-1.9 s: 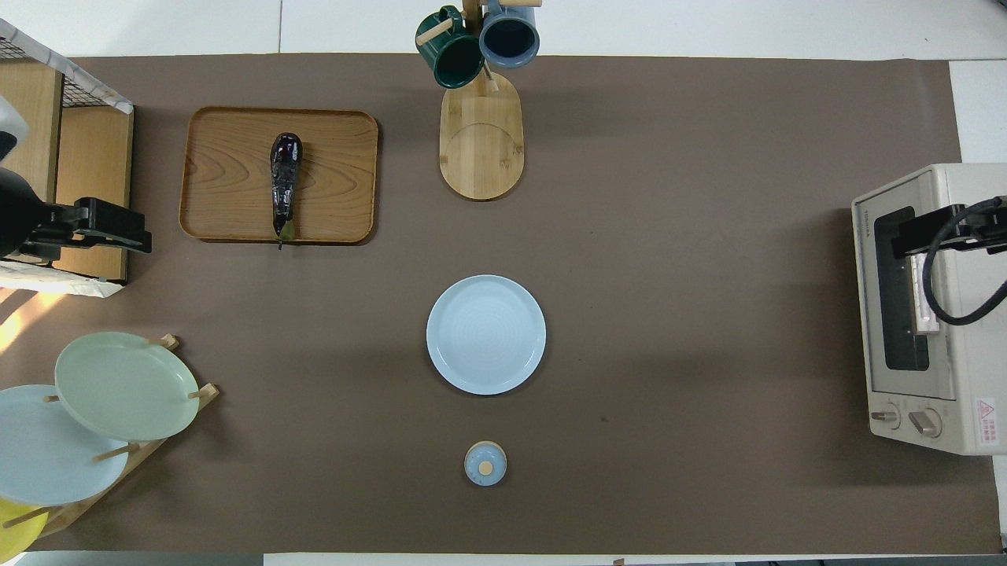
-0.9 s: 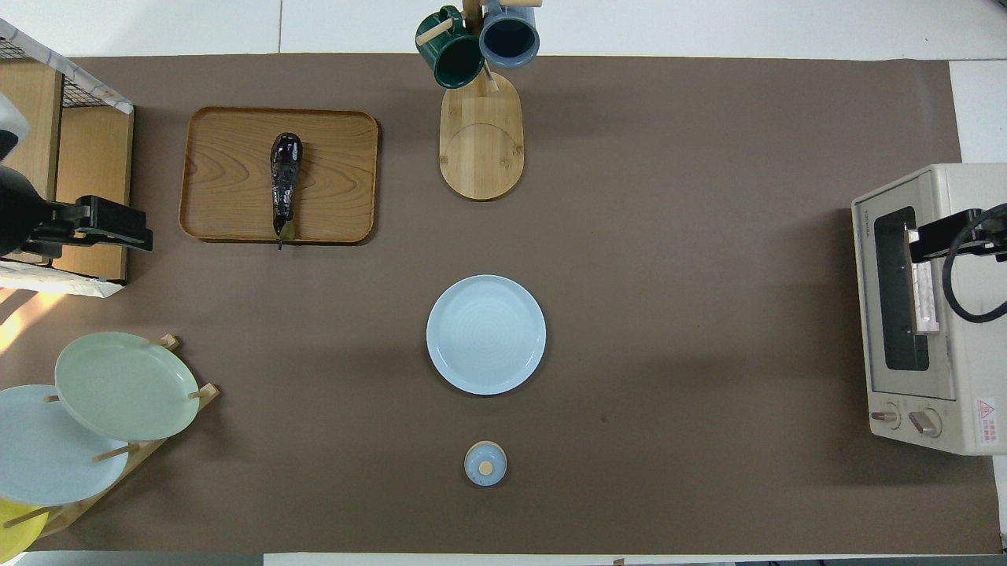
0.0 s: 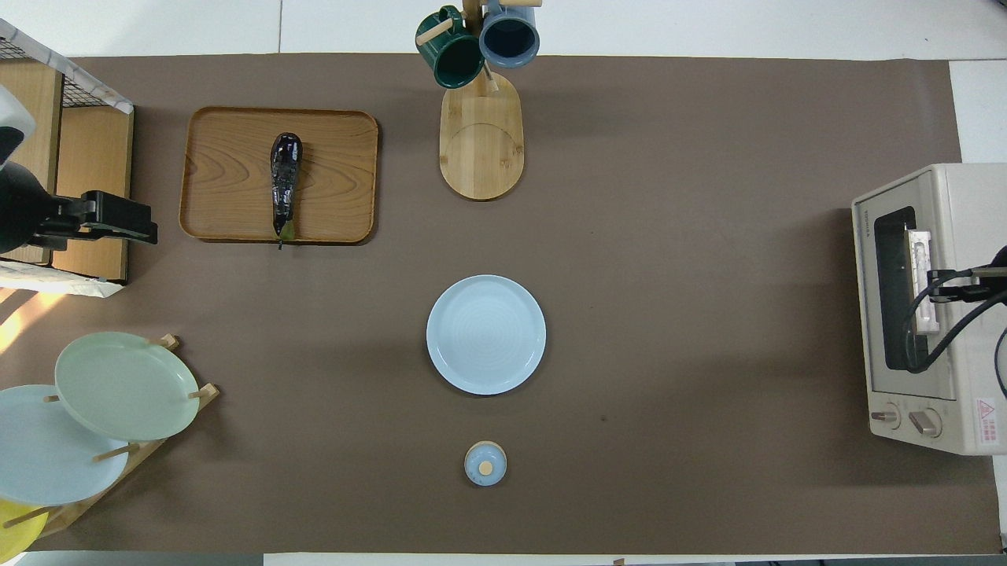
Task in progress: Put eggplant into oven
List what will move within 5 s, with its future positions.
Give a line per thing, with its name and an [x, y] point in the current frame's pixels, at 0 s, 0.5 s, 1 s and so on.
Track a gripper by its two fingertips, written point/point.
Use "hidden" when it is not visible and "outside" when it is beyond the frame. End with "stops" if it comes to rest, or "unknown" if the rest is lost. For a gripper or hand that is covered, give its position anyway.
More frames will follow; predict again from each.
dark purple eggplant: [285, 186] [285, 186] [285, 186] [285, 186] [285, 186] [285, 187] [280, 184] [262, 187] [300, 212] [378, 264] [422, 296]
toaster oven door with glass window: [903, 288] [903, 288] [902, 288] [878, 289] [837, 291] [823, 294] stops
robot's left gripper: [145, 232]/[59, 238] [167, 220]/[86, 225] [232, 188]/[167, 190] [282, 168]/[226, 167] [305, 174]/[256, 169] [294, 177]/[270, 174] [288, 173]/[266, 170] [268, 182]/[243, 179] [311, 197]/[284, 195] [384, 244]/[357, 244] [463, 307]/[437, 307]
robot's right gripper: [939, 292]/[939, 292] [934, 288]/[934, 288] [923, 292]/[922, 292] [874, 292]/[874, 292] [783, 286]/[782, 286] [765, 288]/[764, 288] [754, 293]/[753, 293] [722, 300]/[722, 300] [746, 293]/[719, 291] [768, 289]/[711, 285] [811, 283]/[744, 283]

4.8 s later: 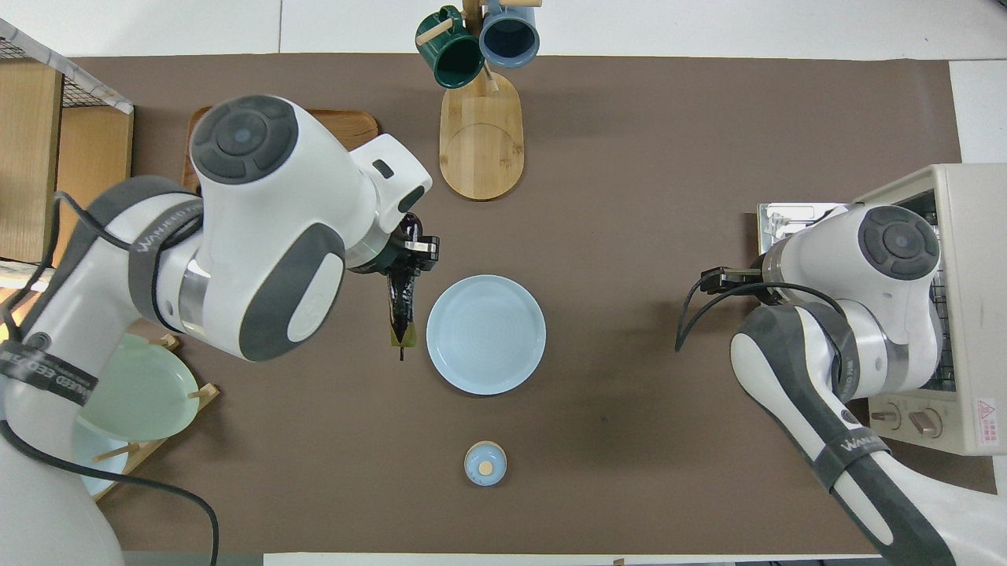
dark purple eggplant: [404, 281] [447, 318] [485, 348] [484, 344] [483, 343] [483, 343] [483, 343] [483, 343] [486, 341] [493, 328] [623, 284]
light blue plate: [486, 333] [486, 333] [486, 333] [486, 333] [486, 333] [486, 333] [486, 333] [486, 333] [489, 332] [492, 327] [621, 288]
robot's left gripper: [434, 279]/[407, 279] [493, 333]/[468, 333] [492, 332]/[469, 332] [499, 329]/[458, 329] [427, 277]/[365, 277] [255, 244]/[187, 246] [200, 254]/[120, 252] [172, 260]/[89, 260] [181, 255]/[100, 255] stops
robot's right gripper: [782, 288]/[721, 284] [835, 282]/[764, 282] [811, 268]/[743, 271] [806, 268]/[737, 272] [732, 272]/[665, 279] [567, 293]/[501, 301] [457, 313]/[397, 320] [462, 318]/[426, 323] [446, 331]/[426, 335] [439, 332]/[436, 332] [517, 273]/[515, 274]

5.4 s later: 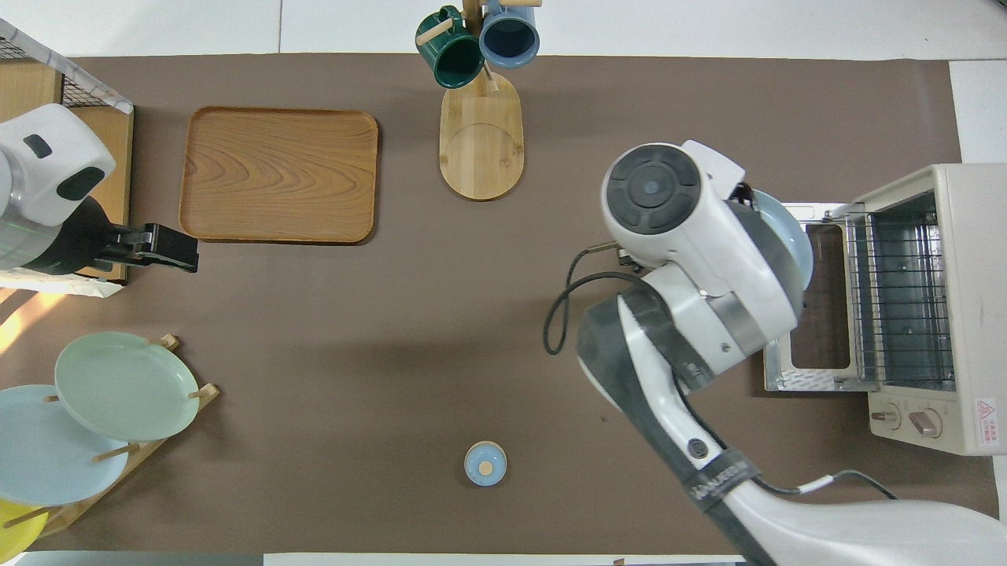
dark purple eggplant: [752, 242] hidden hidden hidden hidden hidden [898, 307] [898, 307] hidden hidden hidden
light blue plate: [749, 252] hidden [903, 291] [902, 291] [900, 291] hidden [900, 292] [900, 292] hidden hidden hidden
toaster oven door with glass window: [817, 296] [817, 296] [817, 296] [817, 296] [817, 296] [817, 296] [817, 296] [824, 294] [854, 290] [881, 288] [881, 288]
robot's right gripper: [679, 253]/[677, 254] [800, 262]/[798, 262] [846, 296]/[844, 296] [855, 296]/[849, 297] [842, 282]/[824, 285] [736, 289]/[736, 289] [745, 296]/[745, 296] [757, 292]/[756, 292] [833, 260]/[832, 261] [916, 269]/[915, 270] [853, 278]/[852, 278]

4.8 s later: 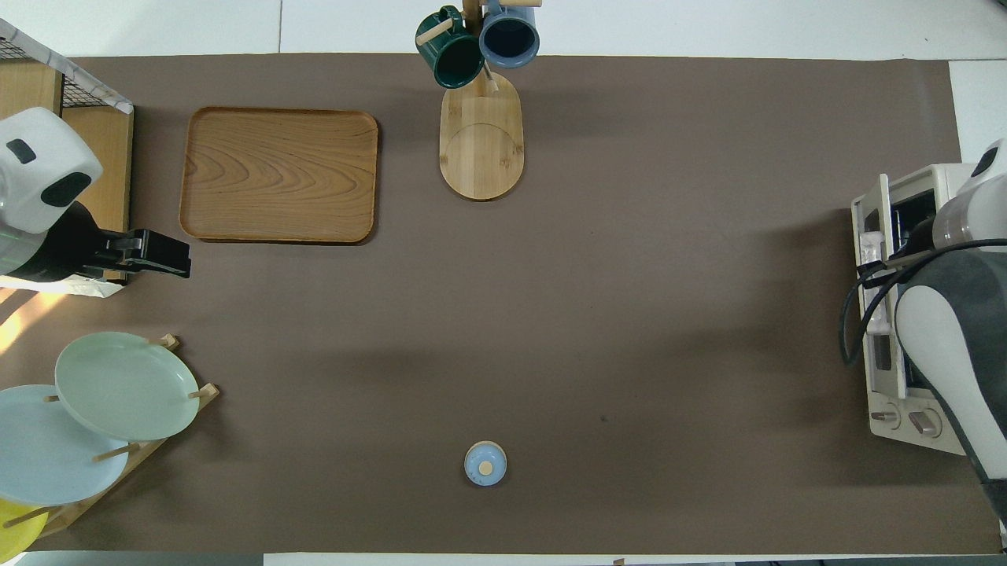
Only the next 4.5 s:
toaster oven door with glass window: [881, 288] [881, 288] [890, 288] [900, 288] stops
robot's right gripper: [880, 277]/[879, 277] [852, 290]/[851, 290] [874, 289]/[874, 289] [884, 290]/[881, 291] [933, 266]/[881, 278] [949, 255]/[868, 269] [959, 247]/[876, 258] [957, 249]/[873, 260] [966, 249]/[882, 259] [965, 251]/[881, 257]

